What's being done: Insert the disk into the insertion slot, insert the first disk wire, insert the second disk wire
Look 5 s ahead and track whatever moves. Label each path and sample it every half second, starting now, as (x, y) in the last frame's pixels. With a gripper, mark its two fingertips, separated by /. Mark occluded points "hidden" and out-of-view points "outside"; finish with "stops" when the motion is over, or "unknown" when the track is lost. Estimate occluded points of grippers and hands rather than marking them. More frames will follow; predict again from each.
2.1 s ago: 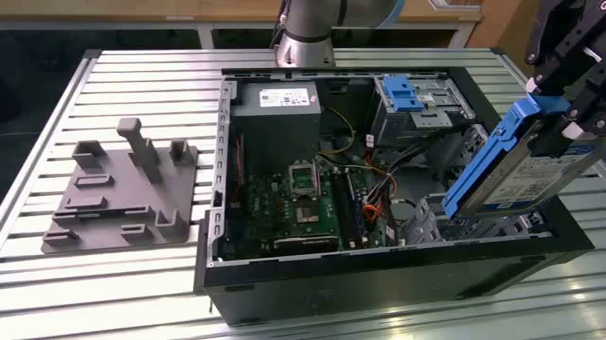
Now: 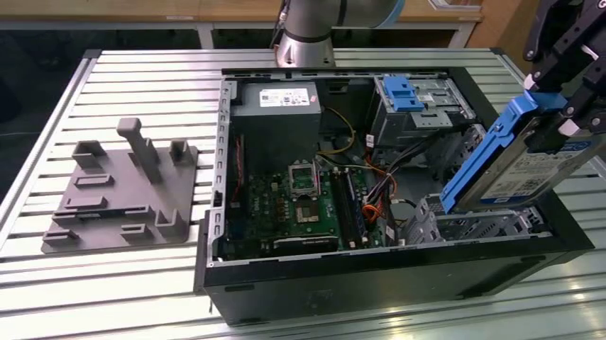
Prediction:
hard disk in blue caddy: (529, 153) (527, 147) (526, 144) (526, 144) (529, 144) (527, 143) (523, 141) (521, 142) (521, 143) (521, 145) (519, 148)
gripper: (517, 119)/(535, 142) (515, 115)/(531, 138) (513, 112)/(529, 135) (514, 112)/(529, 135) (518, 112)/(534, 135) (515, 111)/(531, 134) (510, 108)/(525, 130) (509, 110)/(523, 132) (509, 112)/(523, 134) (509, 115)/(523, 137) (507, 118)/(522, 140)

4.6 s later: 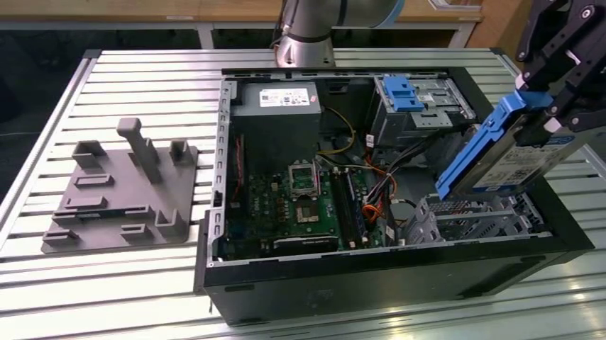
hard disk in blue caddy: (521, 145) (519, 148) (517, 151) (515, 154) (513, 157) (511, 159) (509, 161) (508, 163) (506, 166) (504, 169) (501, 172)
gripper: (508, 116)/(523, 138) (507, 118)/(521, 140) (505, 122)/(519, 143) (502, 125)/(516, 146) (500, 127)/(514, 149) (499, 129)/(512, 151) (497, 131)/(511, 153) (496, 134)/(509, 155) (495, 135)/(508, 157) (493, 138)/(506, 159) (491, 141)/(504, 162)

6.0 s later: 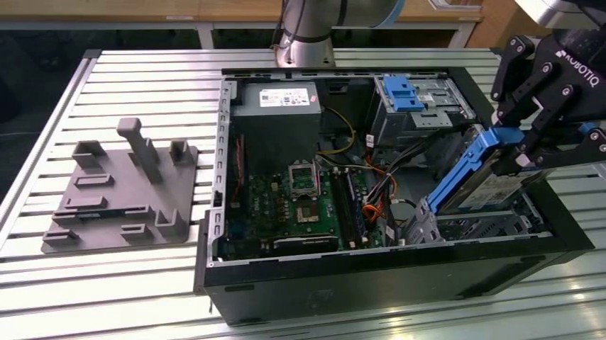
hard disk in blue caddy: (496, 178) (484, 192) (472, 205) (459, 218) (447, 231) stops
gripper: (486, 147)/(498, 168) (483, 151)/(495, 172) (480, 156)/(492, 177) (477, 160)/(488, 181) (475, 157)/(490, 185) (474, 156)/(491, 187) (474, 156)/(491, 187) (474, 155)/(490, 186) (473, 154)/(490, 185) (481, 154)/(498, 184) (491, 154)/(508, 184)

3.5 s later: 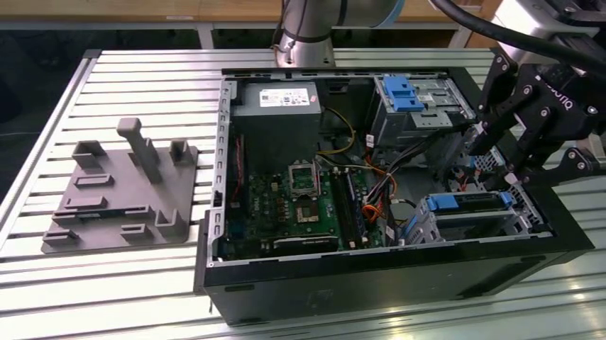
gripper: (474, 155)/(490, 186) (473, 154)/(490, 185) (481, 154)/(498, 184) (491, 154)/(508, 184) (502, 154)/(520, 184) (506, 153)/(525, 183) (505, 151)/(524, 180) (502, 146)/(520, 173) stops

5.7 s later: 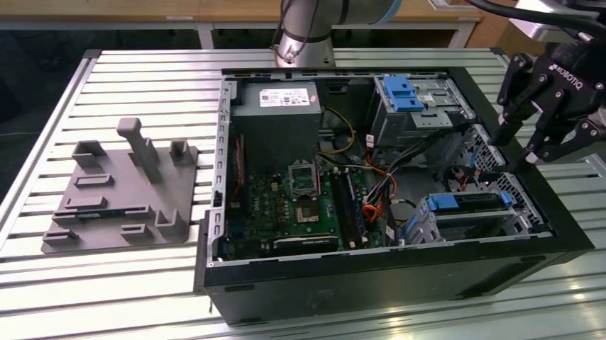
gripper: (496, 147)/(513, 171) (493, 147)/(510, 171) (492, 151)/(508, 175) (490, 156)/(507, 180) (489, 161)/(505, 184) (489, 165)/(500, 182) (488, 166)/(498, 181) stops

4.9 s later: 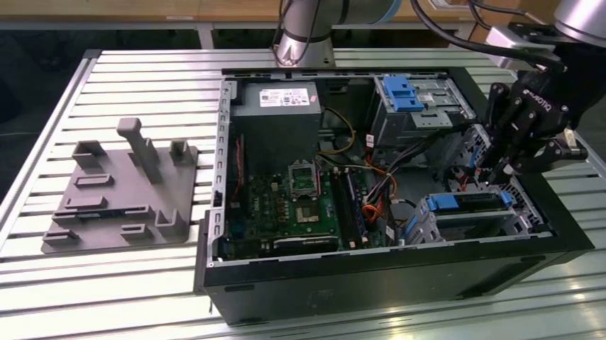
gripper: (485, 170)/(495, 184) (485, 170)/(494, 184) (485, 172)/(493, 184) (487, 176)/(490, 180) (487, 176)/(490, 180) (487, 176)/(490, 180) (487, 177)/(490, 180) (488, 177)/(491, 181) (488, 178)/(491, 182) stops

